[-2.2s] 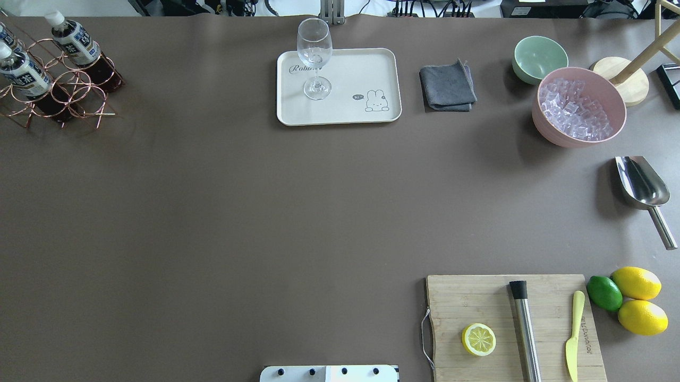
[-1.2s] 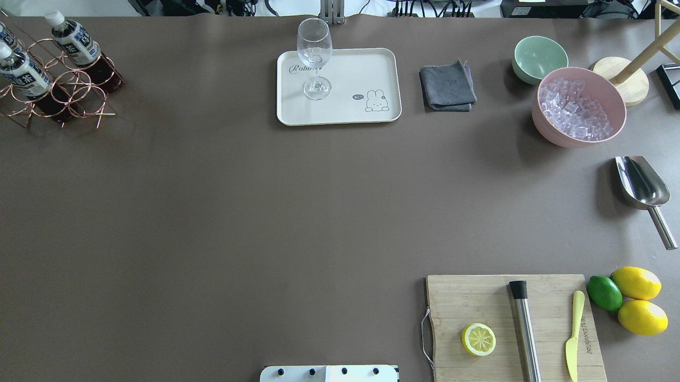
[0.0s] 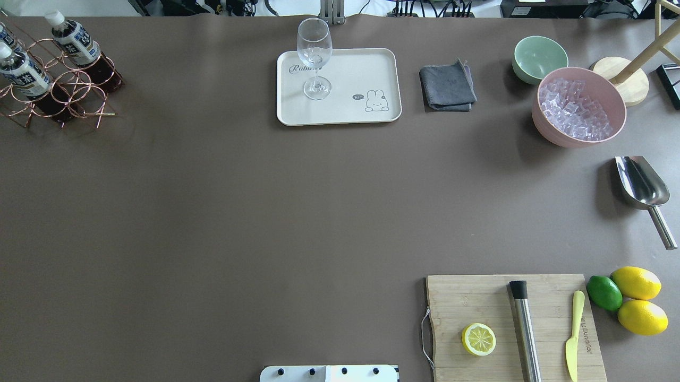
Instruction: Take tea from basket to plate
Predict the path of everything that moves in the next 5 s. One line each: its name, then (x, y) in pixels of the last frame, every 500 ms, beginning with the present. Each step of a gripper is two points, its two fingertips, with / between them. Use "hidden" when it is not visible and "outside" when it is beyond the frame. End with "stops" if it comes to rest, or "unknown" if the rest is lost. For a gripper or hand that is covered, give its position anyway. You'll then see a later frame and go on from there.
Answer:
copper wire basket: (53, 81) (53, 81) (50, 83) (45, 83) (51, 80) (84, 88) (129, 101) (174, 115) (202, 140) (229, 159) (259, 172)
tea bottle with white cap: (87, 53) (87, 53) (83, 55) (81, 55) (92, 50) (130, 58) (179, 73) (229, 88) (262, 117) (287, 136) (313, 145)
tea bottle with white cap: (36, 84) (36, 84) (34, 87) (28, 87) (33, 83) (70, 93) (120, 111) (170, 128) (200, 155) (227, 173) (258, 184)
tea bottle with white cap: (13, 51) (13, 51) (7, 57) (2, 59) (5, 49) (39, 54) (85, 67) (132, 80) (164, 101) (190, 121) (219, 137)
robot's left gripper: outside outside outside outside outside outside outside/(37, 11) (114, 32)/(113, 45) (179, 71)/(177, 85) (244, 117)/(243, 130) (278, 132)/(278, 145)

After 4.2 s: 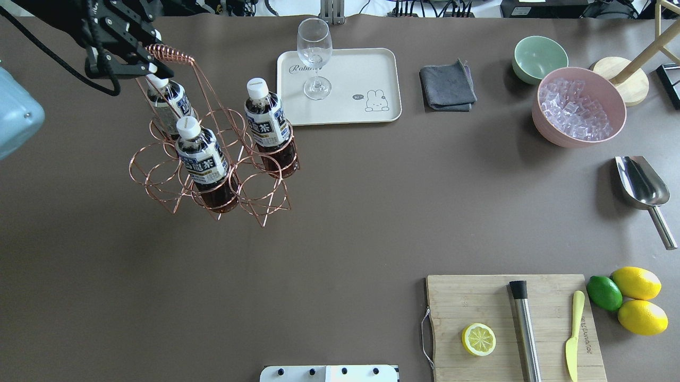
copper wire basket: (210, 152) (240, 164) (270, 177) (300, 189) (309, 200) (314, 206) stops
tea bottle with white cap: (272, 131) (297, 139) (323, 148) (348, 157) (353, 166) (357, 172) (358, 173) (358, 173) (358, 173) (358, 173) (357, 157)
tea bottle with white cap: (208, 167) (239, 177) (270, 188) (300, 199) (309, 210) (314, 216) stops
tea bottle with white cap: (173, 111) (201, 127) (230, 143) (257, 158) (264, 171) (268, 179) stops
robot's left gripper: (208, 89)/(206, 103) (261, 126)/(260, 140) (283, 135)/(283, 148) (294, 138)/(295, 150) (303, 143)/(304, 156) stops
robot's right gripper: outside outside outside (583, 88)/(606, 66) (502, 100)/(524, 74) (421, 102)/(446, 75) (375, 113)/(403, 86) (350, 141)/(379, 113) (339, 157)/(369, 129) (338, 151)/(358, 133) (341, 142)/(352, 132)

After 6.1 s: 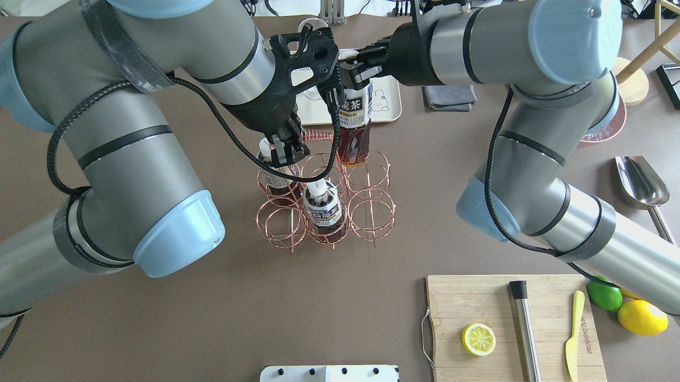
copper wire basket: (324, 195) (324, 196) (310, 178) (241, 119) (187, 106) (104, 87) (71, 84) (48, 85) (41, 87) stops
tea bottle with white cap: (354, 111) (366, 83) (367, 51) (368, 54) (373, 57) stops
tea bottle with white cap: (324, 209) (324, 210) (310, 192) (240, 132) (185, 119) (95, 94) (55, 91) (25, 91) (18, 91) stops
tea bottle with white cap: (277, 172) (278, 173) (262, 159) (187, 100) (132, 84) (50, 53) hidden hidden hidden hidden hidden
robot's left gripper: (305, 146)/(306, 158) (303, 144)/(305, 157) (269, 104)/(271, 117) (185, 50)/(187, 63) (86, 16)/(87, 29) outside outside outside outside outside outside
robot's right gripper: (342, 36)/(357, 28) (358, 10)/(373, 3) outside (357, 17)/(369, 10) (363, 24)/(375, 18) (357, 23)/(371, 16) (348, 27)/(382, 10) (349, 7)/outside (422, 13)/outside (549, 54)/(595, 41) (644, 83)/outside

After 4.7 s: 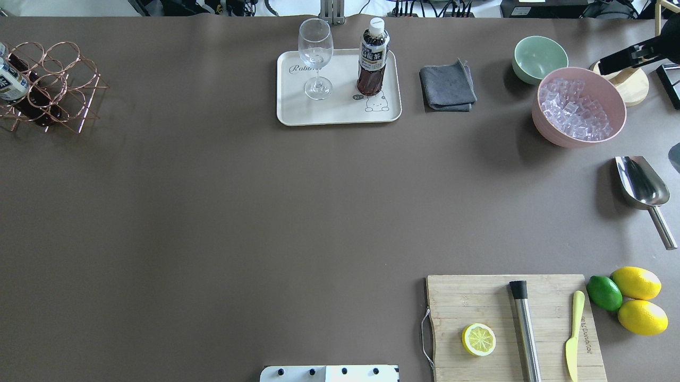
robot's right gripper: (599, 69)/(647, 54) outside outside outside outside stops

